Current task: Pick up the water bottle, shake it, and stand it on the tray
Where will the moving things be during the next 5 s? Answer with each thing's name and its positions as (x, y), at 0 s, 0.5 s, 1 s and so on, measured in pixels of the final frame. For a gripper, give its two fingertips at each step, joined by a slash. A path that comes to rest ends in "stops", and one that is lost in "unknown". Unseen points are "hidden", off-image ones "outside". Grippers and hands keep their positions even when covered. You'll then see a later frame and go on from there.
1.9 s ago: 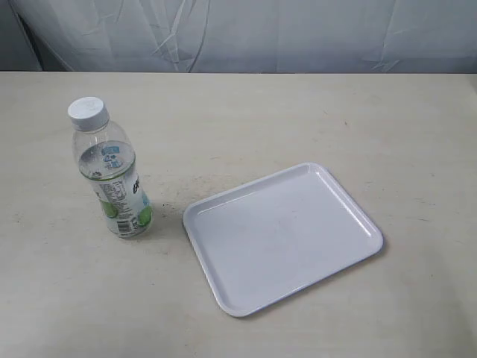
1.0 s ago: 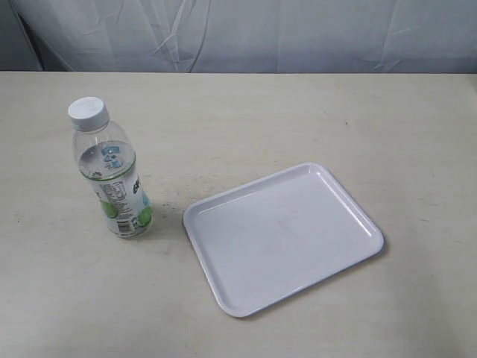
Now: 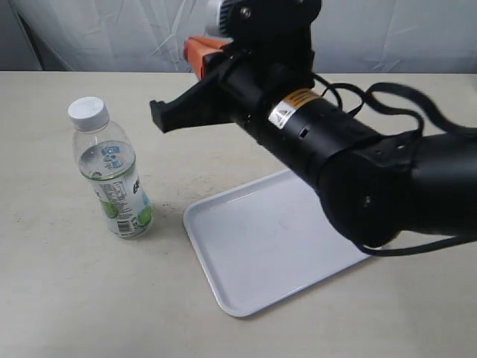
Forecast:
clear water bottle with white cap: (113, 172) (113, 172) (113, 172) (113, 172) (123, 167) (150, 154) (177, 142) (195, 41) (218, 80) (240, 118) (260, 73)
black gripper with orange fingers: (186, 49)/(195, 42) (131, 112)/(169, 96) (91, 157)/(147, 133) (73, 173)/(132, 144) (74, 179)/(133, 147) (103, 167)/(159, 138) (132, 155)/(185, 128) (153, 27)/(211, 12) (176, 71)/(232, 54) (199, 116)/(253, 97) (215, 69)/(274, 51)

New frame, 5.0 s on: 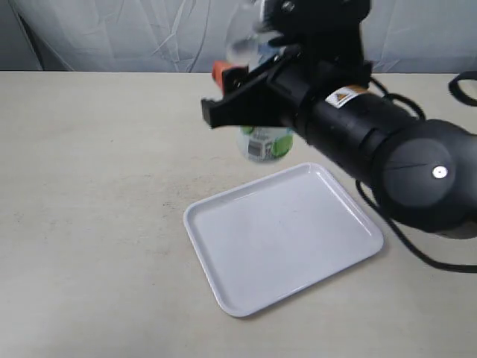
clear water bottle with white cap: (260, 73) (277, 104) (277, 169) (282, 172) (286, 173) stops
black gripper with orange fingers: (215, 69)/(274, 51) (234, 105)/(294, 89) (240, 163)/(293, 147) (246, 165)/(299, 150) (244, 168)/(307, 150) (241, 155)/(315, 137) (270, 112)/(351, 97) (338, 57)/(428, 44) (406, 24)/(470, 13) outside outside

